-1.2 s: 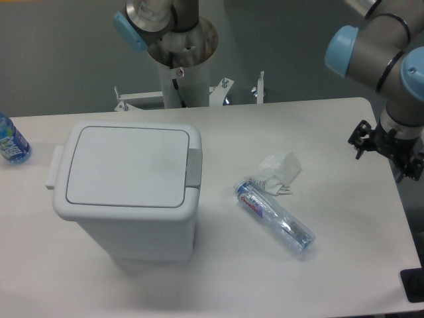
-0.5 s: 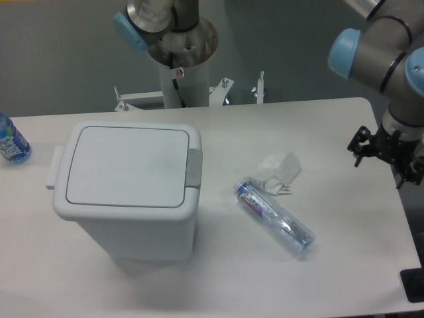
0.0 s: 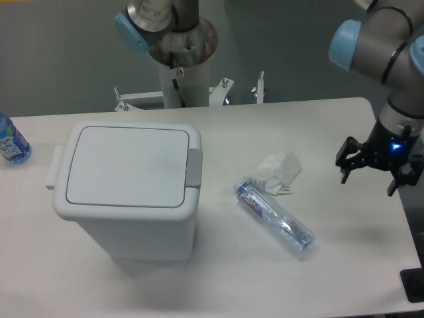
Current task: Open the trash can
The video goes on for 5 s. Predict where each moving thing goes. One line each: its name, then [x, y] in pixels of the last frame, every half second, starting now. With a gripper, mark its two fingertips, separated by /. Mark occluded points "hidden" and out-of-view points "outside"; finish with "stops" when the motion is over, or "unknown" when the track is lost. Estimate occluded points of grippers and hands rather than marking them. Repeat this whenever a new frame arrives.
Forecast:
gripper: [387, 193]/[344, 182] [364, 201]/[321, 193] [342, 198]/[297, 191] [303, 190]/[257, 182] [256, 173]/[210, 161] [248, 179]/[203, 167] [244, 184]/[199, 171] [244, 184]/[199, 172] stops

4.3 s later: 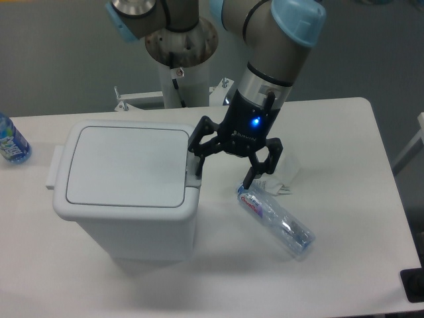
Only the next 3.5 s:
white trash can lid: [128, 166] [125, 162] [122, 157] [104, 152] [82, 145] [64, 140] stops
gripper: [243, 185]/[199, 172] [242, 186]/[198, 174] [242, 186]/[198, 174] [245, 185]/[201, 173] [248, 184]/[202, 172] [281, 184]/[233, 174] [355, 202]/[307, 198] [401, 193]/[355, 189]

